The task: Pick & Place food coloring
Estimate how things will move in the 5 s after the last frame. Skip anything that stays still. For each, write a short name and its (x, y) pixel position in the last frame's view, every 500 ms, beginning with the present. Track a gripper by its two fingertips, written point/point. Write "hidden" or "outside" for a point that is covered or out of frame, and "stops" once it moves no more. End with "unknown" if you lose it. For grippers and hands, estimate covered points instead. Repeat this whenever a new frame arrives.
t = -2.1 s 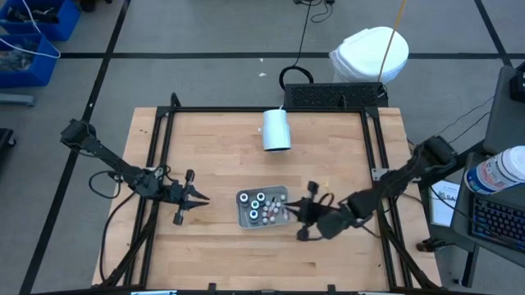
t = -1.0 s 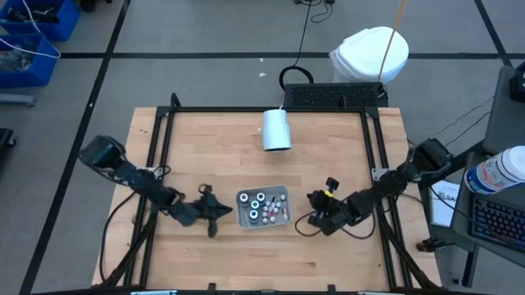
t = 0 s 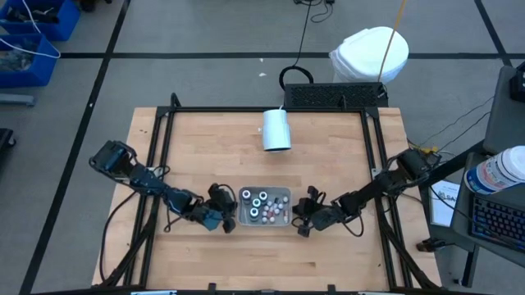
robot's left gripper: (241, 204)/(241, 205) (240, 204)/(240, 205) (239, 206)/(240, 206) (231, 207)/(231, 207) (230, 204)/(230, 204) (217, 189)/(217, 189) (212, 191)/(212, 191) (206, 193)/(206, 193) (203, 187)/(203, 187) (204, 182)/(204, 182) (205, 180)/(205, 180)
robot's right gripper: (289, 209)/(289, 209) (287, 209)/(287, 209) (288, 207)/(288, 207) (298, 204)/(298, 204) (305, 196)/(305, 196) (313, 188)/(313, 188) (320, 179)/(320, 179) (328, 180)/(328, 180) (330, 180)/(330, 180) (330, 179)/(330, 179) (329, 176)/(329, 176)

